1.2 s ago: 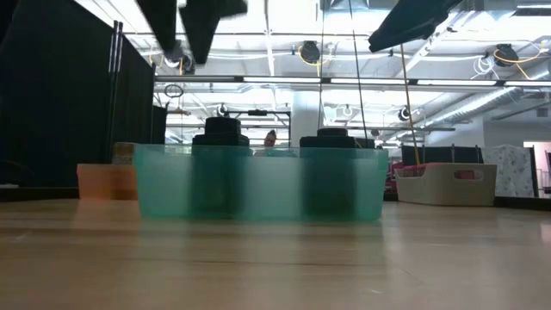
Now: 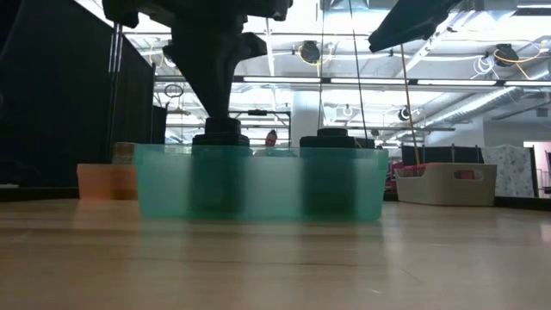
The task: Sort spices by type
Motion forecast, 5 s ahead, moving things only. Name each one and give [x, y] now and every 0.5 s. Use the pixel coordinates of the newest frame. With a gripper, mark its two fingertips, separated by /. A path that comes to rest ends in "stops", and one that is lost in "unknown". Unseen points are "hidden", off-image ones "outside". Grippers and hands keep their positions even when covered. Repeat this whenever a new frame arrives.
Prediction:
robot's left gripper: [220, 123]/[220, 123] [225, 139]/[225, 139] [238, 139]/[238, 139] [215, 34]/[215, 34] outside outside outside outside outside outside outside
robot's right gripper: [368, 43]/[370, 49] [368, 43]/[370, 50] [368, 43]/[370, 49] [367, 38]/[369, 45] [357, 17]/[358, 27] [299, 25]/[299, 26] [253, 80]/[253, 80] [255, 129]/[255, 129] [251, 142]/[251, 142] [249, 141]/[249, 141] [251, 34]/[251, 34]

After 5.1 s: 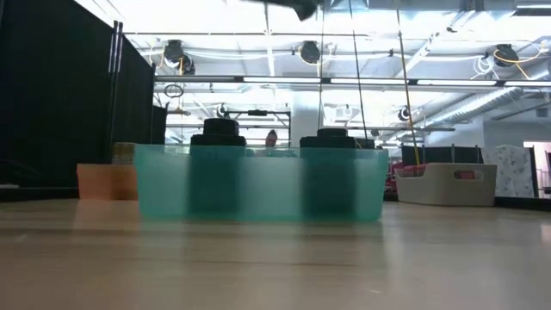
robot's left gripper: outside outside outside [130, 15]/[128, 14] [141, 67]/[140, 66] [144, 72]/[143, 72] stops
robot's right gripper: outside outside [355, 16]/[355, 16] [421, 7]/[421, 7] [443, 18]/[443, 18] [440, 26]/[440, 26] stops

